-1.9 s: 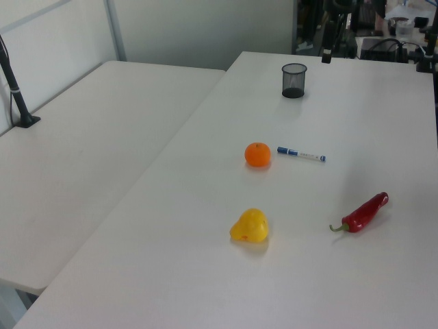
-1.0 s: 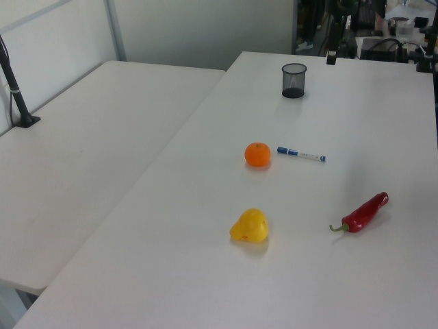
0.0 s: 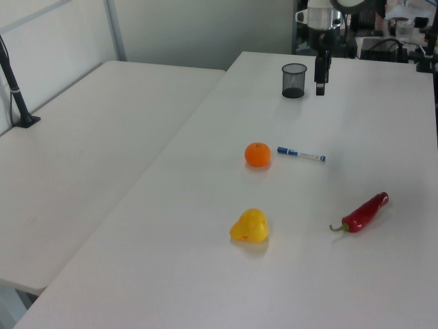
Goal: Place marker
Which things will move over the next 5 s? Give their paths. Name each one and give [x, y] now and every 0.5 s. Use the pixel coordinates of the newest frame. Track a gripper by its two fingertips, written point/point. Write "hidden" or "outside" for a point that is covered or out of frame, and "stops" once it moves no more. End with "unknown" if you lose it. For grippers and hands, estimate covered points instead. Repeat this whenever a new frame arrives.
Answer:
blue and white marker: [301, 154] [301, 154] [301, 154] [301, 154] [301, 154] [302, 154] [302, 152] [304, 142] [309, 115] [316, 79] [320, 47]
gripper: [324, 83]/[320, 95] [314, 103]/[310, 116] [303, 122]/[294, 135] [300, 136]/[293, 148] [299, 142]/[292, 153] [299, 149]/[295, 156] [297, 151]/[296, 154] [298, 145]/[297, 148] [304, 116]/[302, 119] [311, 81]/[309, 83] [313, 46]/[311, 47]

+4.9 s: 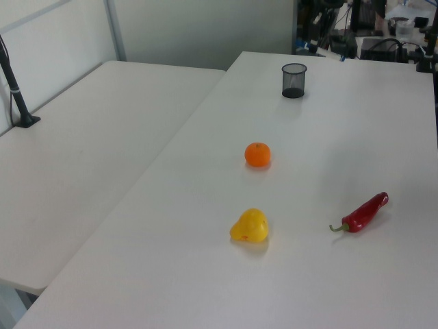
blue and white marker: [321, 51] [314, 15] [308, 14] [300, 30] [296, 48] [296, 56] [294, 62] [291, 74] [295, 73] stops
gripper: [314, 50]/[312, 52] [308, 10]/[305, 11] [305, 7]/[301, 8] [298, 24]/[295, 25] [295, 48]/[292, 49] [295, 53]/[292, 54] [294, 52]/[291, 54] [300, 49]/[286, 55] [304, 33]/[286, 41] [315, 10]/[296, 16] [329, 14]/[309, 17]

